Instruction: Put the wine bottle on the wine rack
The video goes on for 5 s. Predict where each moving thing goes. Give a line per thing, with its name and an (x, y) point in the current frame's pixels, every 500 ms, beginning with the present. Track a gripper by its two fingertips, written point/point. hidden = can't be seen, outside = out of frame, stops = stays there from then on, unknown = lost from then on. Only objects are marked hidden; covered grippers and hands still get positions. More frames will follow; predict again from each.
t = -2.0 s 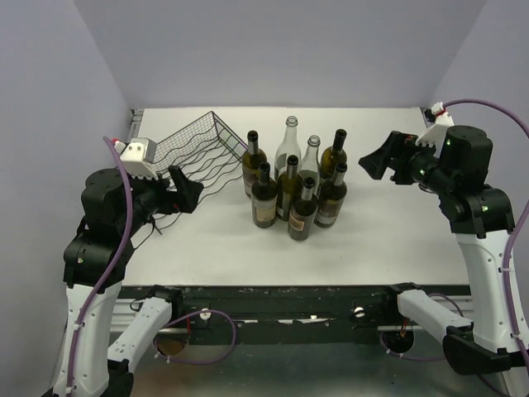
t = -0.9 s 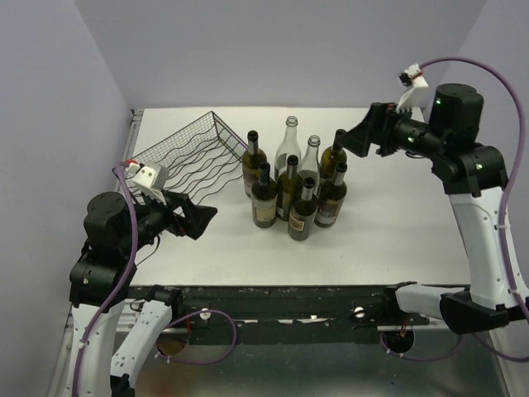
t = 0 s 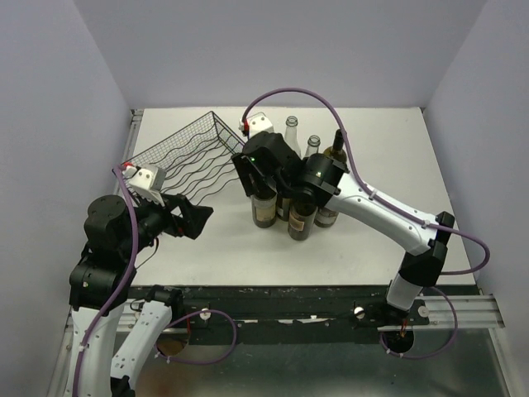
dark wine bottle with cream label: (264, 200) (263, 200) (258, 200) (253, 201) (245, 202) (233, 208) (233, 206) (233, 198) (223, 189) (216, 189) (213, 187)
robot's left gripper: (184, 196)/(212, 206) (185, 203)/(213, 212) (187, 207)/(214, 215) (191, 205)/(217, 214) (208, 205)/(229, 219) (224, 201)/(241, 221) (230, 198)/(243, 222) (227, 187)/(241, 214) (212, 174)/(229, 201) (215, 172)/(224, 197) (217, 172)/(224, 196)
robot's right gripper: (246, 177)/(271, 164) (250, 175)/(272, 166) (256, 172)/(266, 169) (252, 173)/(261, 169) (244, 169)/(254, 165) (234, 173)/(243, 169) (241, 180)/(249, 175) (250, 180)/(258, 175) (245, 191)/(267, 172) (245, 203)/(267, 181) (245, 213)/(261, 195)

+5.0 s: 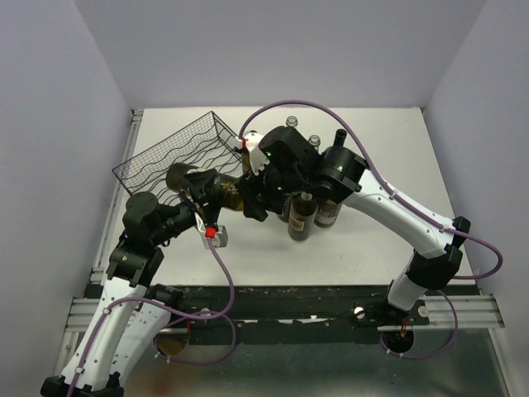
dark wine bottle with cream label: (213, 187) (212, 188) (216, 181) (220, 180) (225, 211) (207, 224) (192, 232) (185, 230) (174, 225) (164, 214) (154, 203)
robot's left gripper: (217, 171)/(224, 196) (215, 173)/(222, 198) (213, 171)/(220, 199) (190, 191)/(211, 218) (163, 200)/(196, 224) (165, 202)/(197, 219) (158, 206)/(191, 218) (158, 212)/(191, 223) (160, 220)/(191, 230) (149, 224)/(181, 235) (149, 229)/(181, 239)
robot's right gripper: (245, 213)/(262, 194) (248, 214)/(257, 203) (247, 215)/(253, 208) (246, 209)/(253, 203) (253, 240)/(260, 235) (234, 249)/(241, 245) (217, 259)/(224, 254) (209, 261)/(216, 257) (191, 256)/(198, 253) (173, 244)/(180, 241) (167, 238)/(175, 235)

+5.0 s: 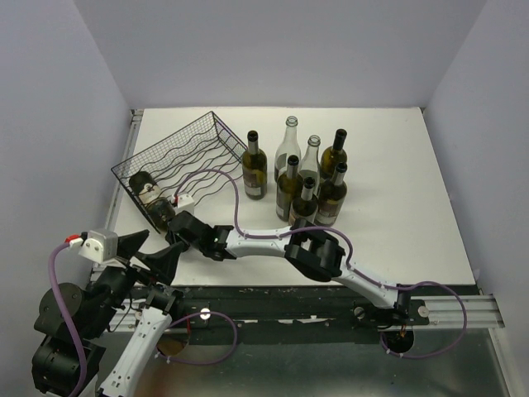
green wine bottle with brown label: (303, 213) (303, 213) (303, 213) (303, 213) (303, 213) (303, 213) (303, 213) (303, 213) (303, 213) (282, 225) (260, 234)
robot's left gripper: (149, 230)/(181, 240) (146, 231)/(178, 241) (146, 230)/(178, 240) (148, 229)/(180, 239) (155, 234)/(184, 252) (172, 233)/(197, 246) (184, 229)/(208, 227) (188, 224)/(212, 226) (193, 223)/(217, 229) (218, 222)/(236, 236) (241, 233)/(252, 254)
robot's right gripper: (167, 238)/(175, 235) (166, 234)/(174, 231) (159, 232)/(173, 225) (158, 231)/(179, 221) (169, 219)/(194, 208) (248, 183)/(279, 175) (291, 194)/(322, 189) (298, 183)/(319, 181) (301, 183)/(311, 182) (287, 189)/(296, 187) (266, 195)/(274, 193)

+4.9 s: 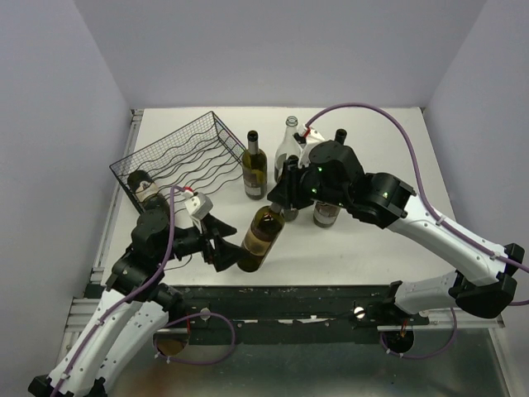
green wine bottle with brown label: (264, 234) (246, 233) (247, 221) (247, 210) (248, 208) (253, 208) (258, 208) (262, 210) (260, 210) (252, 209) (252, 203)
robot's left gripper: (238, 230)/(250, 250) (245, 237)/(256, 259) (247, 231)/(255, 255) (239, 202)/(250, 231) (240, 181)/(243, 209) (251, 180)/(245, 202) (261, 181)/(254, 201) (266, 184)/(259, 206) (262, 182)/(257, 207) (243, 182)/(247, 206) (236, 186)/(237, 206)
robot's right gripper: (269, 195)/(277, 193) (257, 192)/(264, 190) (260, 189)/(267, 187) (275, 199)/(293, 187) (292, 197)/(311, 183) (283, 230)/(305, 217) (282, 249)/(299, 238) (282, 252)/(289, 247) (281, 253)/(289, 248) (275, 250)/(282, 245) (276, 244)/(284, 239)

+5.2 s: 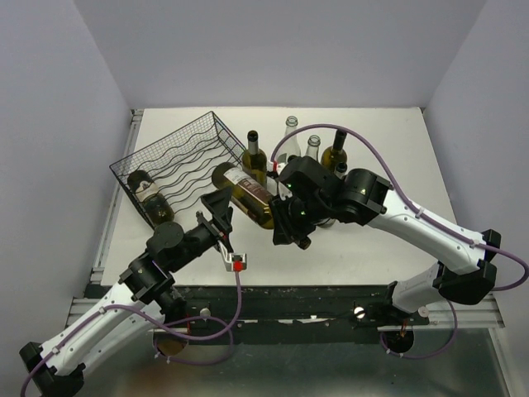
green wine bottle with brown label: (253, 200) (249, 195) (246, 211) (232, 224) (211, 229) (200, 219) (187, 208) (181, 199) (179, 194) (178, 190) (178, 188)
robot's left gripper: (233, 189)/(233, 208) (209, 197)/(221, 222) (189, 179)/(218, 208) (173, 144)/(208, 154) (163, 172)/(195, 173) (154, 168)/(187, 166) (153, 169)/(185, 166) (151, 171)/(183, 167) stops
robot's right gripper: (276, 238)/(284, 233) (267, 229)/(276, 225) (269, 253)/(277, 249) (245, 262)/(252, 257) (228, 262)/(235, 257) (216, 253)/(223, 248) (199, 239)/(207, 235) (195, 229)/(202, 225) (196, 223)/(203, 218) (191, 220)/(201, 214) (181, 216)/(200, 205)

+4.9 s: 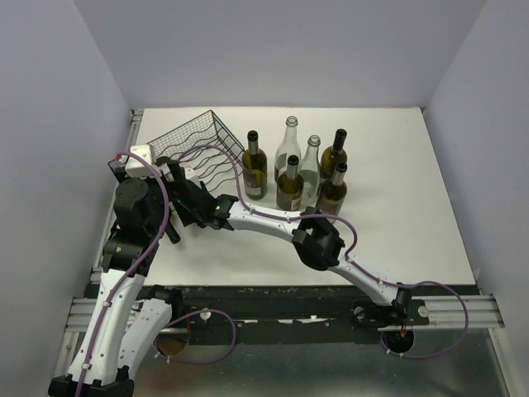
olive green wine bottle: (289, 193) (289, 193) (289, 193) (289, 193) (289, 193) (289, 193) (289, 194) (281, 197) (271, 201) (264, 204) (263, 204)
robot's left gripper: (148, 171)/(180, 167) (139, 172)/(172, 166) (127, 172)/(164, 167) (151, 175)/(185, 178) (185, 161)/(214, 167) (185, 164)/(213, 170) (187, 163)/(215, 171) (218, 169)/(238, 185) (252, 192)/(263, 216) (259, 203)/(269, 227) (260, 204)/(268, 225)
robot's right gripper: (183, 216)/(199, 207) (182, 211)/(204, 199) (198, 189)/(225, 178) (258, 151)/(289, 147) (278, 168)/(306, 166) (279, 166)/(298, 164) (285, 159)/(295, 158) (283, 162)/(293, 160) (273, 152)/(282, 150) (271, 158)/(280, 156) (274, 159)/(283, 157)

